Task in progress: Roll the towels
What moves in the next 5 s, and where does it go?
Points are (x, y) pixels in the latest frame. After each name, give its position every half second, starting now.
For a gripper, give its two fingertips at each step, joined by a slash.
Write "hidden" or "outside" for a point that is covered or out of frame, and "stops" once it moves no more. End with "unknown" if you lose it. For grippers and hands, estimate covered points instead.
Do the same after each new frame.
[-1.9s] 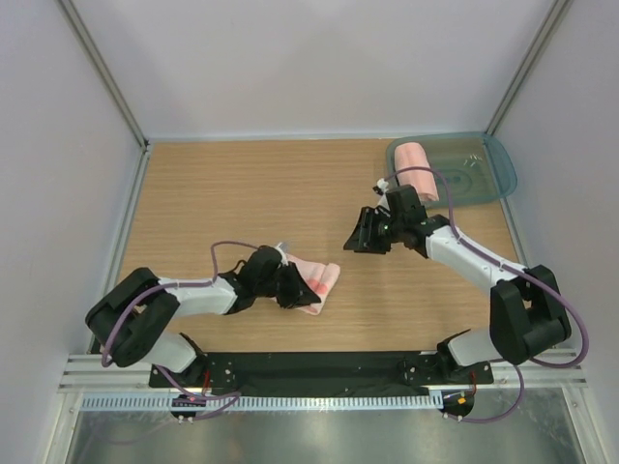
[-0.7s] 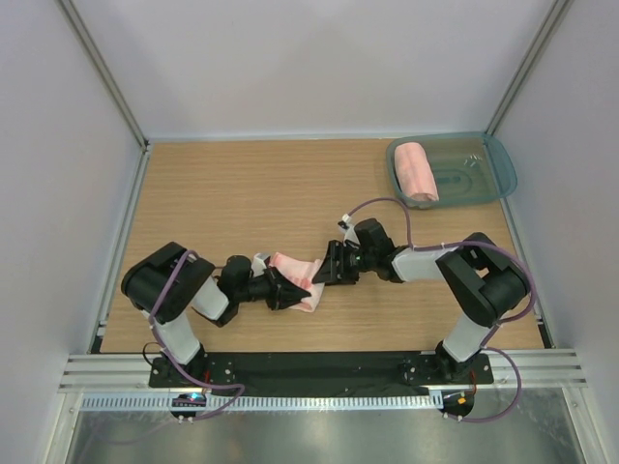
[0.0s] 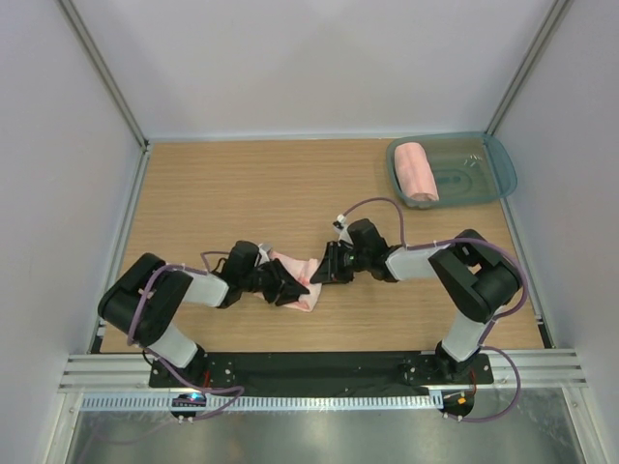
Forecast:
pink patterned towel: (292, 280) (292, 279) (295, 277) (294, 277) (293, 277) (291, 277) (284, 279) (278, 282) (273, 287) (272, 287) (289, 283)
robot's left gripper: (304, 296)/(308, 290) (296, 291)/(306, 287) (307, 287)/(322, 292) (313, 292)/(327, 300) (306, 301)/(320, 308) (310, 300)/(318, 304) (307, 301)/(315, 304) (295, 303)/(302, 304) (287, 304)/(291, 303) (284, 305)/(289, 303) (291, 303)/(295, 302)
robot's right gripper: (312, 281)/(316, 282) (317, 280)/(321, 281) (317, 279)/(322, 279) (316, 282)/(321, 282) (314, 281)/(319, 281) (313, 281)/(321, 281) (316, 253)/(334, 257) (324, 252)/(339, 256) (307, 261)/(319, 266) (285, 283)/(294, 287) (297, 282)/(297, 282)

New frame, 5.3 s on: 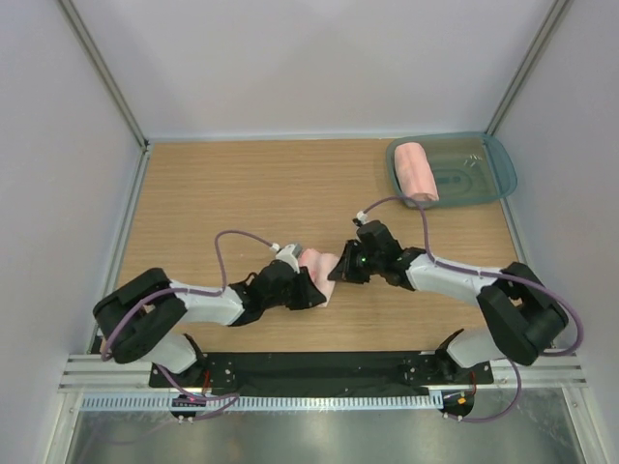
pink patterned towel: (316, 276) (327, 274) (326, 269) (324, 267) (323, 267) (322, 267) (321, 268) (322, 269) (324, 270) (328, 271) (334, 272)
robot's left gripper: (319, 298)/(324, 297) (333, 298)/(337, 297) (327, 290)/(330, 287) (325, 288)/(327, 284) (323, 287)/(325, 283) (307, 288)/(321, 280) (306, 285)/(326, 293) (321, 285)/(337, 297) (320, 285)/(332, 294) (323, 282)/(330, 287) (325, 288)/(332, 291)
robot's right gripper: (331, 278)/(331, 278) (344, 279)/(369, 283) (334, 284)/(355, 289) (329, 273)/(341, 278) (328, 272)/(333, 275) (330, 271)/(335, 273) (328, 272)/(333, 274) (328, 278)/(333, 280) (329, 280)/(334, 282) (328, 274)/(340, 278) (346, 241)/(367, 248)

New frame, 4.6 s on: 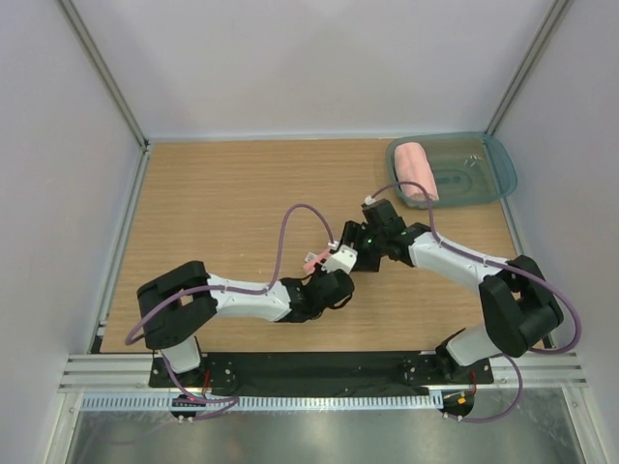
pink patterned towel: (330, 271) (336, 273) (332, 267) (335, 258) (331, 253) (333, 236) (394, 182) (463, 177) (449, 179) stops
robot's left gripper: (324, 282)/(331, 286) (325, 289)/(332, 291) (322, 283)/(327, 281) (325, 274)/(328, 271) (324, 269)/(327, 266) (318, 269)/(327, 256) (283, 264)/(301, 257) (242, 269)/(265, 265) (239, 272)/(263, 269) stops
robot's right gripper: (332, 262)/(351, 268) (347, 242)/(368, 248) (340, 261)/(358, 267) (337, 260)/(353, 266) (326, 249)/(339, 255) (323, 247)/(327, 249) (398, 166)/(404, 168) (463, 164)/(471, 166) (440, 181)/(447, 182) (435, 175)/(443, 180) (432, 173)/(447, 182)

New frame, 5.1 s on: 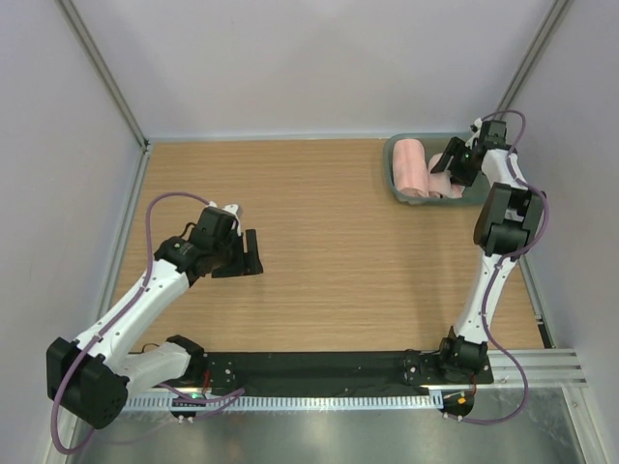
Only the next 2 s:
robot's left gripper: (238, 272)/(262, 269) (237, 272)/(261, 269) (237, 272)/(261, 269) (235, 270)/(259, 268) (226, 264)/(251, 261)
robot's right gripper: (432, 172)/(449, 182) (443, 161)/(464, 172) (435, 140)/(459, 151) (390, 162)/(415, 168) (368, 185)/(393, 187)

